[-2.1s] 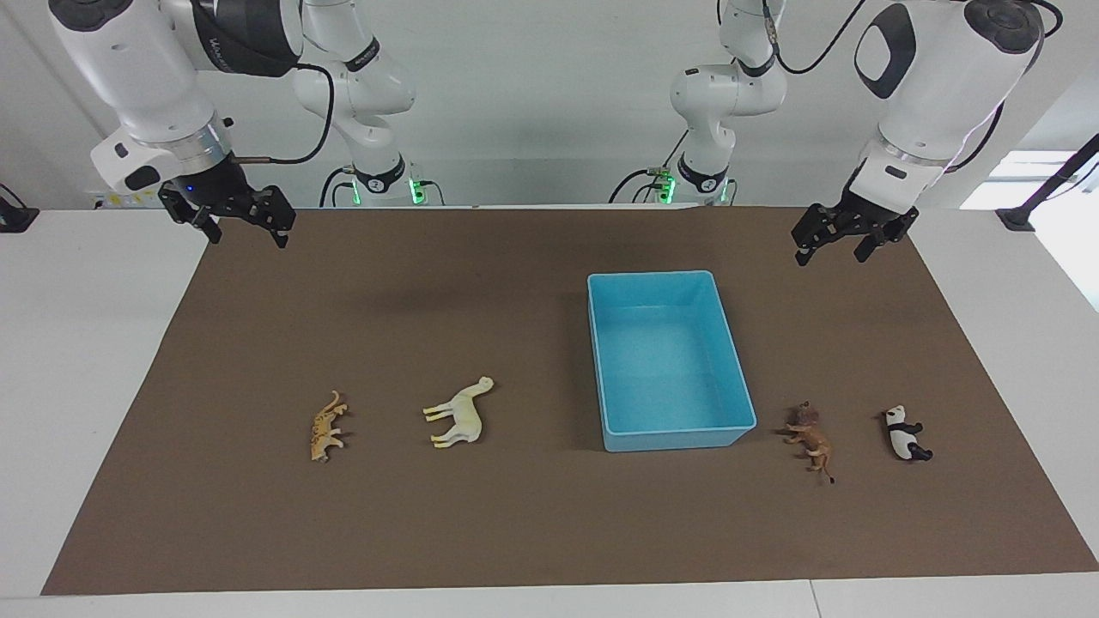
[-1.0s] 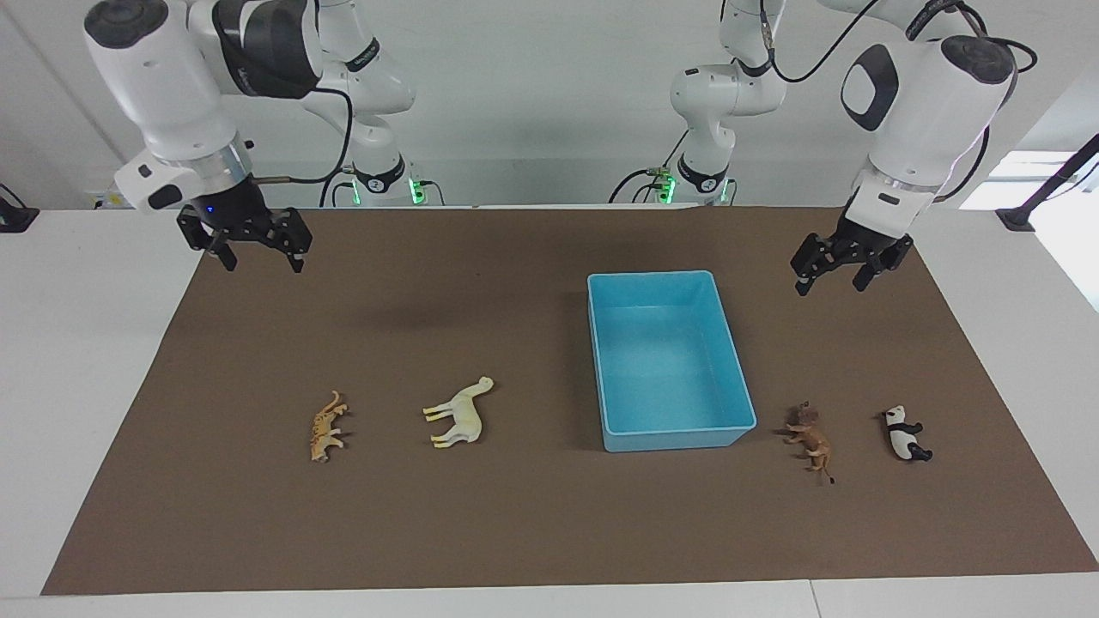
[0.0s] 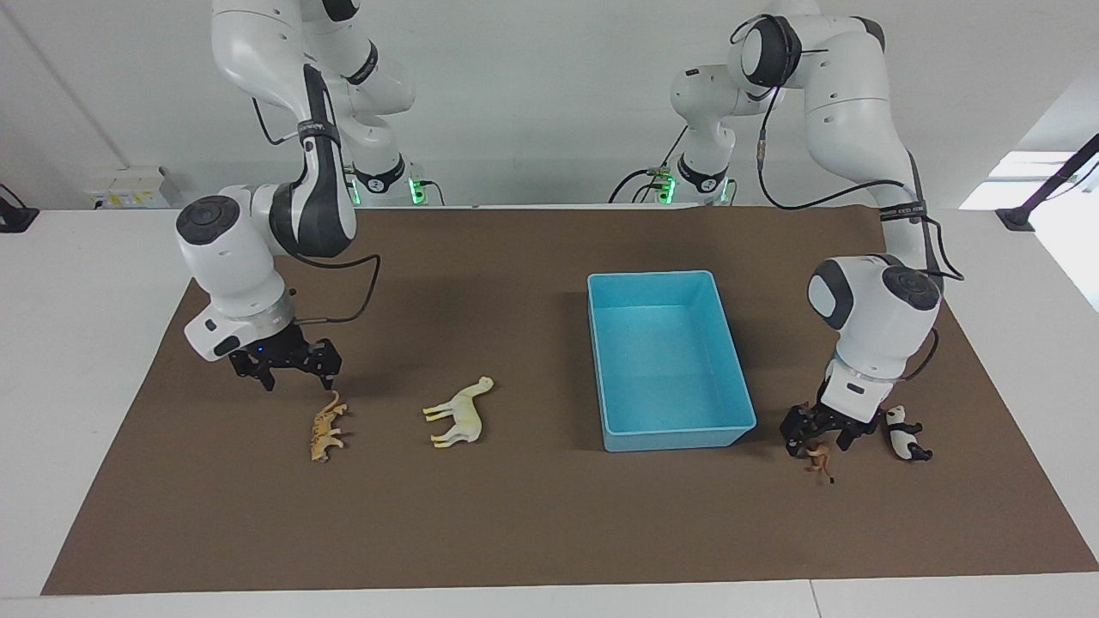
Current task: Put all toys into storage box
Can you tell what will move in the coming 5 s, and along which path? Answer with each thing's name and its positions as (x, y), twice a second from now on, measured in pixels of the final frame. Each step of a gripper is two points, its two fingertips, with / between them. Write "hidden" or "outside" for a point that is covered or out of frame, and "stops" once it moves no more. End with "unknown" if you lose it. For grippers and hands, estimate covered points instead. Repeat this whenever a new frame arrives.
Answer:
orange toy tiger: (326, 427) (326, 427) (326, 428) (325, 429) (326, 431) (338, 428) (410, 398) (548, 365) (662, 359) (669, 376) (673, 383)
brown toy lion: (811, 439) (811, 439) (812, 439) (806, 433) (776, 411) (660, 402) (625, 400) stops
robot's left gripper: (796, 452)/(843, 447) (800, 456)/(844, 448) (800, 451)/(821, 446) (808, 440)/(825, 435) (745, 409)/(762, 401) (700, 385)/(743, 366) (852, 404)/(905, 396) (884, 450)/(935, 445) (890, 449)/(942, 446) (890, 450)/(923, 448) (894, 447)/(916, 445)
robot's right gripper: (272, 387)/(326, 386) (285, 419)/(337, 417) (292, 428)/(344, 426) (300, 434)/(348, 431) (315, 439)/(340, 437) (322, 439)/(340, 438) (439, 383)/(459, 382) (606, 362)/(625, 359) (654, 355)/(678, 350) (600, 346)/(653, 348) (456, 407)/(513, 413)

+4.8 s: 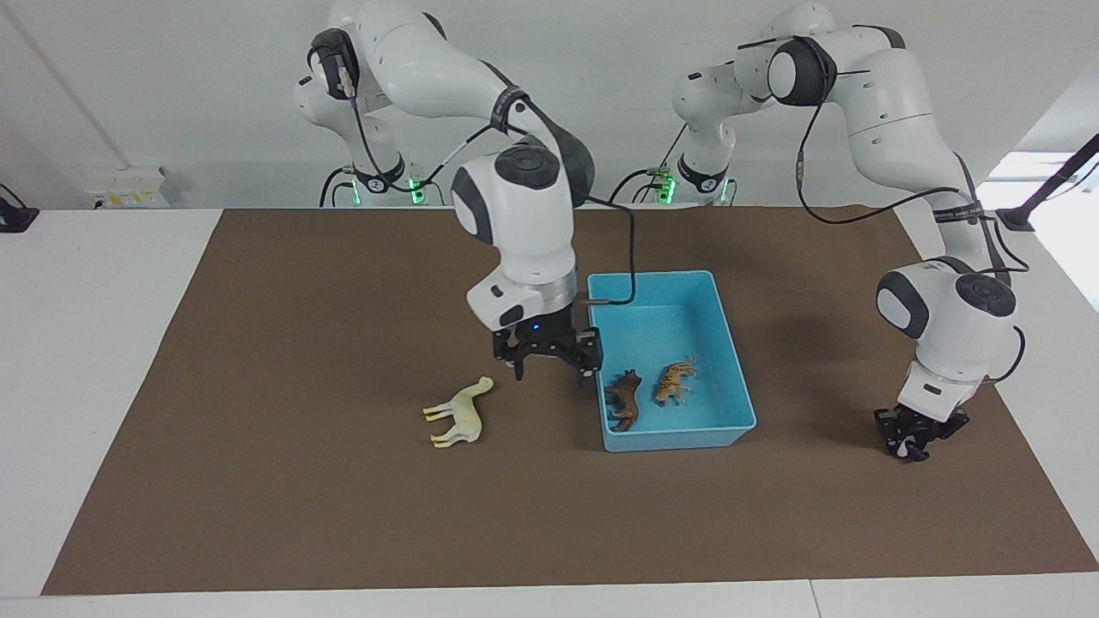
orange toy tiger: (673, 383) (673, 383) (673, 385) (678, 386) (680, 386) (683, 387) (690, 389) (696, 391) stops
cream toy horse: (462, 414) (462, 414) (462, 414) (462, 414) (473, 405) (524, 390) (609, 377) (650, 372) stops
toy panda: (903, 436) (893, 429) (811, 374) (686, 352) (631, 343) stops
robot's left gripper: (896, 450)/(918, 448) (882, 444)/(903, 440) (802, 396)/(820, 386) (669, 359)/(692, 348) (701, 345)/(741, 323) (753, 269)/(804, 260) (775, 260)/(827, 255) stops
robot's right gripper: (524, 377)/(581, 384) (416, 436)/(472, 436) (428, 432)/(480, 421) (435, 429)/(484, 416) (463, 415)/(484, 409) (533, 385)/(557, 380) (654, 353)/(677, 346) (620, 338)/(674, 331) (409, 350)/(472, 344) (258, 354)/(321, 348) (218, 265)/(282, 263)

